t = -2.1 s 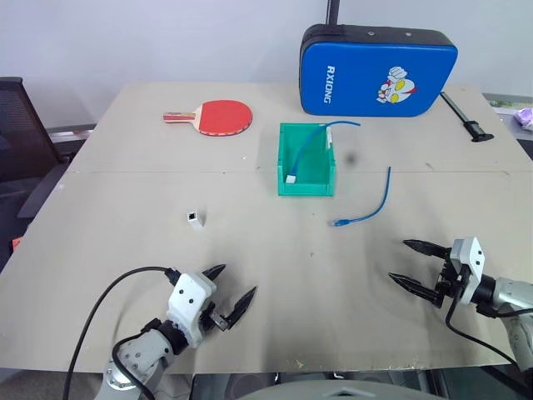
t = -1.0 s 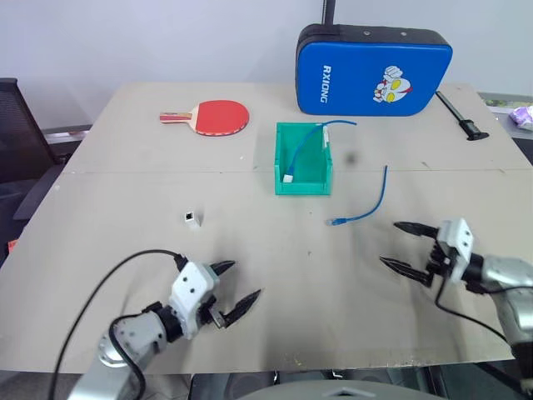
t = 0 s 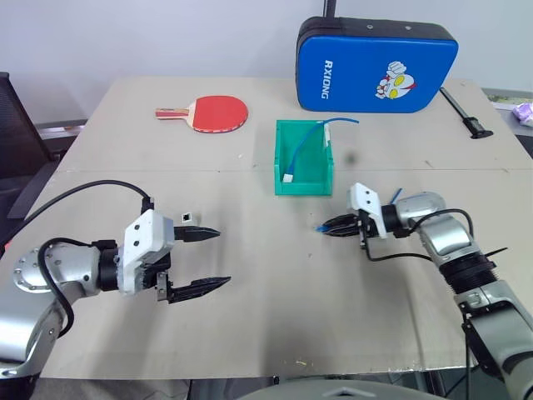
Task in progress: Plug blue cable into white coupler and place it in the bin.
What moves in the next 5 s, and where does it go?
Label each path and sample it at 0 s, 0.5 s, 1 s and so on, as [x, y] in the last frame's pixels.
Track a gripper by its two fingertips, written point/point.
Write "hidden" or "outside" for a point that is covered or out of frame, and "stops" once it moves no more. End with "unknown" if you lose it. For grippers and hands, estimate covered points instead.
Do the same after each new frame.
blue ethernet cable: [365, 220] [347, 229] [343, 234] [342, 234] [352, 216] [369, 189] [367, 186] [364, 186] [361, 188] [371, 177] [370, 172]
left gripper: [221, 233]/[232, 277] [251, 230]/[262, 270] [284, 228]/[293, 261] [293, 236]/[297, 252] [309, 233]/[311, 236] [332, 216]/[333, 219] [332, 214]/[333, 217] [331, 214]/[334, 219] [326, 212]/[336, 231] [269, 232]/[293, 249] [189, 242]/[226, 245]
right gripper: [322, 225]/[321, 232] [338, 228]/[332, 250] [371, 230]/[361, 266] [390, 241]/[380, 280] [367, 232]/[356, 266] [334, 215]/[322, 235] [331, 203]/[325, 213] [329, 197]/[326, 201] [326, 199]/[324, 203] [333, 194]/[329, 198] [324, 196]/[320, 202]

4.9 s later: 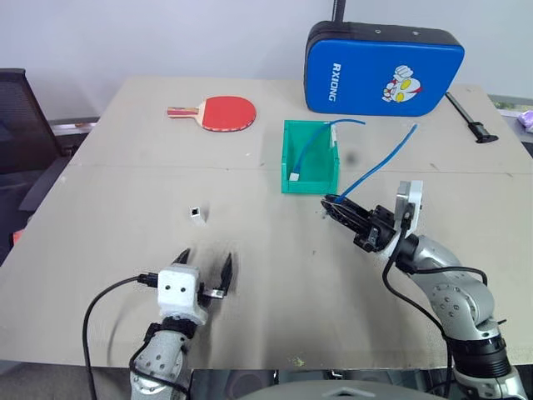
blue ethernet cable: [371, 172] [366, 172] [358, 163] [345, 161] [341, 166] [350, 174] [341, 181] [339, 187] [342, 187] [341, 176] [339, 165]
white cable coupler: [195, 219] [195, 219] [253, 212] [297, 215] [308, 227] [305, 232] [303, 240] [304, 247] [307, 244] [307, 231] [307, 218]
left gripper: [189, 248]/[231, 252] [189, 217]/[206, 213] [248, 211]/[260, 212] [293, 214]/[305, 218] [305, 225]/[315, 230] [301, 230]/[312, 235] [300, 237]/[311, 242] [302, 243]/[312, 248] [299, 242]/[312, 250] [290, 236]/[306, 248] [281, 230]/[300, 246]
right gripper: [325, 196]/[321, 202] [320, 198]/[316, 203] [311, 196]/[306, 202] [305, 196]/[300, 202] [308, 200]/[303, 205] [312, 207]/[307, 212] [304, 213]/[298, 219] [303, 220]/[297, 226] [306, 221]/[301, 226] [306, 210]/[301, 215] [306, 199]/[301, 204]

